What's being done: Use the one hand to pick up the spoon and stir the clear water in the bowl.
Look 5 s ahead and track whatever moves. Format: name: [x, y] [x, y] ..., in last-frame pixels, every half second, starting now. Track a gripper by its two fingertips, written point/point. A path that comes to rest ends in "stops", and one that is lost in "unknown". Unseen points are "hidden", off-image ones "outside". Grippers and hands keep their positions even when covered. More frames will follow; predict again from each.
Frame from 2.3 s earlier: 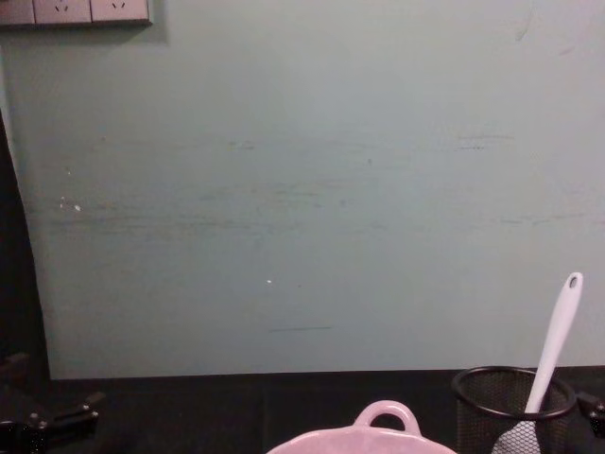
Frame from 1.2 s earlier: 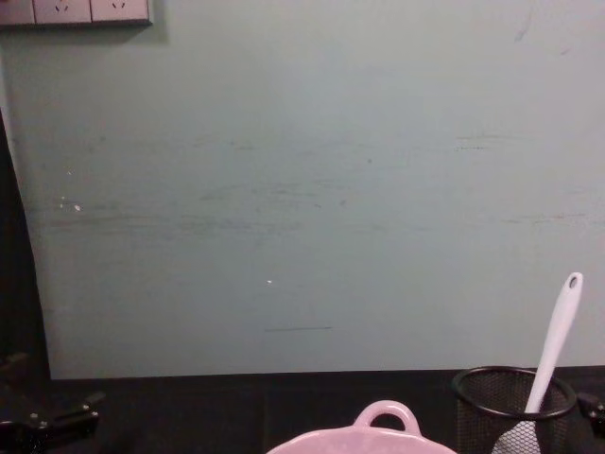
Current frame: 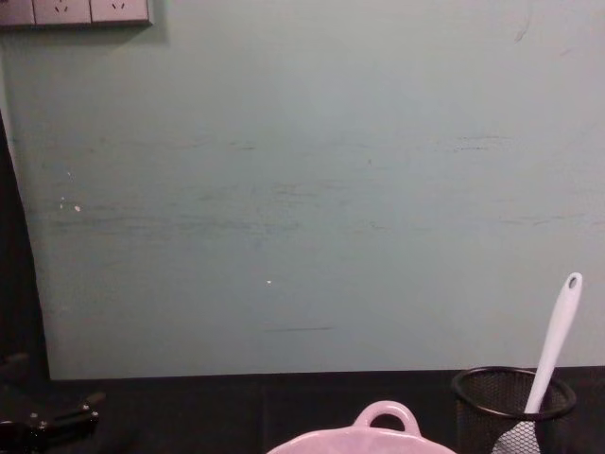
white silicone spatula: [540, 387] [540, 387] [540, 387] [540, 387] [540, 387] [540, 387] [539, 386] [535, 381] [531, 376] [516, 321] [495, 232]
robot's right gripper: outside [577, 291]/outside [532, 274]/[577, 308] [518, 277]/[563, 311] [519, 276]/[564, 310] [520, 276]/[565, 310] [524, 280]/[558, 306] [536, 289]/[550, 299] [542, 292]/[549, 297] [556, 241]/[563, 243] [530, 119]/[537, 121]

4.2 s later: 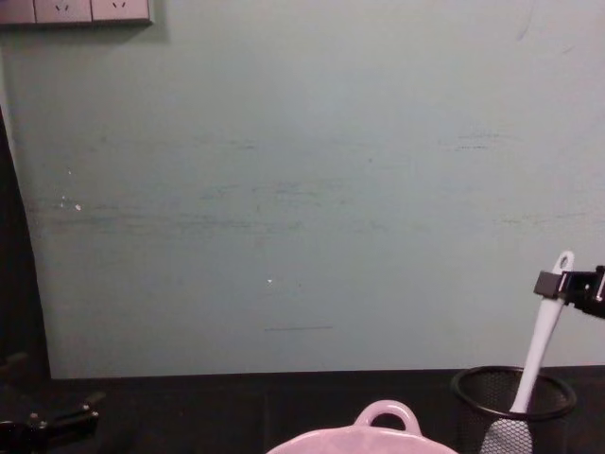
white silicone spatula: [529, 375] [508, 286] [486, 197] [385, 276] [341, 348] [336, 372] [335, 373] [356, 376] [318, 403] [322, 374] [384, 367]
robot's right gripper: [543, 283]/[550, 287] [561, 190]/[569, 192] [479, 90]/[486, 92] [347, 157]/[354, 157] [322, 257]/[327, 252] [320, 279]/[325, 274] [321, 278]/[326, 273] [338, 282]/[343, 275] [299, 305]/[305, 297] [307, 287]/[313, 281] [369, 283]/[375, 277]

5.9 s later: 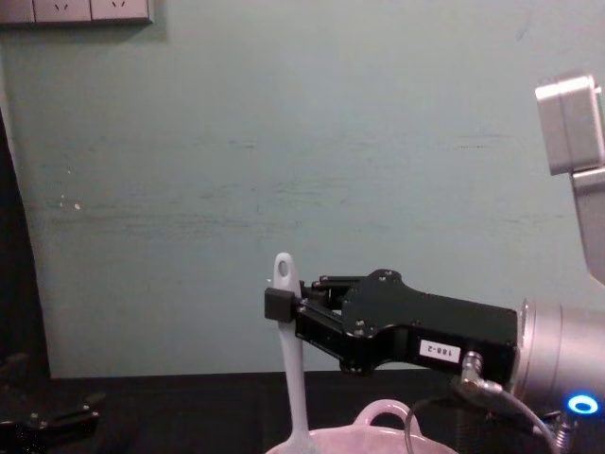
white silicone spatula: [297, 388] [355, 386] [360, 396] [311, 403] [349, 373] [383, 378] [316, 411] [365, 374] [403, 374] [332, 400] [336, 386]
robot's right gripper: [272, 298]/[279, 290] [342, 289]/[348, 282] [352, 303]/[358, 295] [286, 302]/[293, 297] [341, 281]/[348, 276] [385, 287]/[393, 282] [307, 307]/[315, 302] [344, 282]/[352, 277] [403, 277]/[410, 273] [314, 305]/[322, 300] [300, 295]/[308, 290]

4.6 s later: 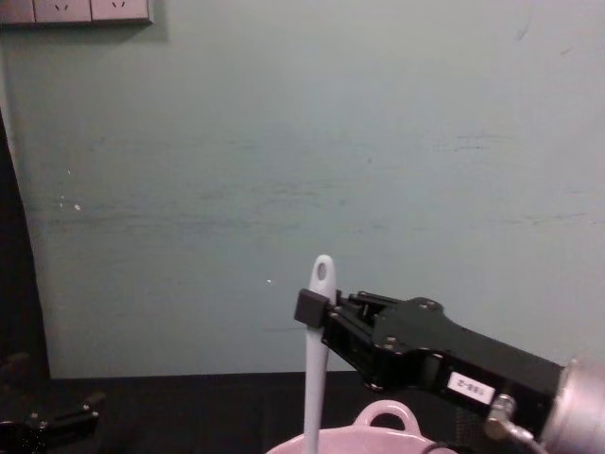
white silicone spatula: [313, 406] [342, 381] [366, 385] [329, 395] [319, 379] [392, 368] [370, 396] [323, 390] [333, 391] [382, 397] [320, 409]
robot's right gripper: [302, 303]/[310, 298] [313, 291]/[321, 286] [367, 290]/[375, 285] [298, 298]/[305, 293] [294, 273]/[301, 269] [375, 277]/[382, 273] [339, 302]/[346, 297] [267, 299]/[275, 294] [328, 274]/[336, 270] [379, 287]/[386, 283] [299, 309]/[306, 304]

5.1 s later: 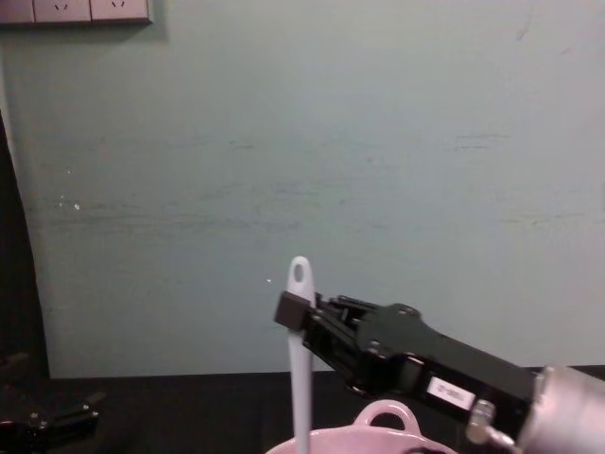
white silicone spatula: [302, 411] [319, 381] [382, 384] [351, 411] [297, 408] [333, 388] [370, 379] [381, 373] [403, 382] [428, 387] [447, 372]
robot's right gripper: [283, 305]/[291, 300] [295, 286]/[303, 281] [364, 284]/[372, 280] [329, 311]/[336, 306] [249, 305]/[257, 300] [303, 294]/[310, 290] [353, 288]/[361, 284] [352, 269]/[360, 266] [372, 289]/[380, 285] [411, 284]/[418, 279] [432, 282]/[438, 276]

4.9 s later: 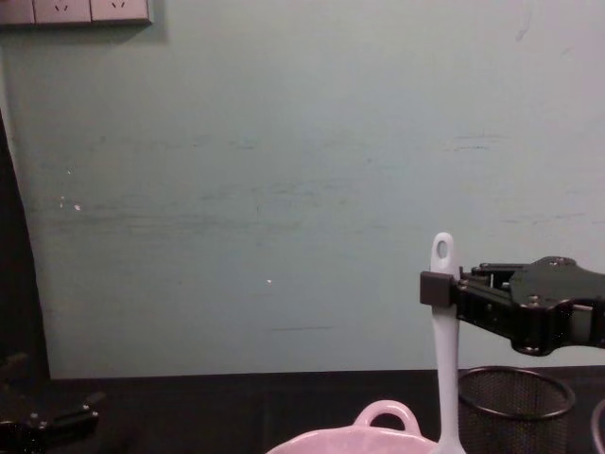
white silicone spatula: [448, 391] [444, 299] [477, 248] [516, 252] [535, 289] [527, 342] [531, 370] [533, 375] [536, 379] [539, 383] [542, 386]
robot's right gripper: [427, 287]/[433, 281] [438, 192]/[445, 188] [490, 135]/[497, 135] [536, 144]/[542, 146] [549, 190]/[556, 192] [539, 243]/[545, 245] [541, 277]/[547, 280] [542, 285]/[547, 287] [538, 284]/[548, 288] [525, 278]/[554, 291] [525, 285]/[567, 300]

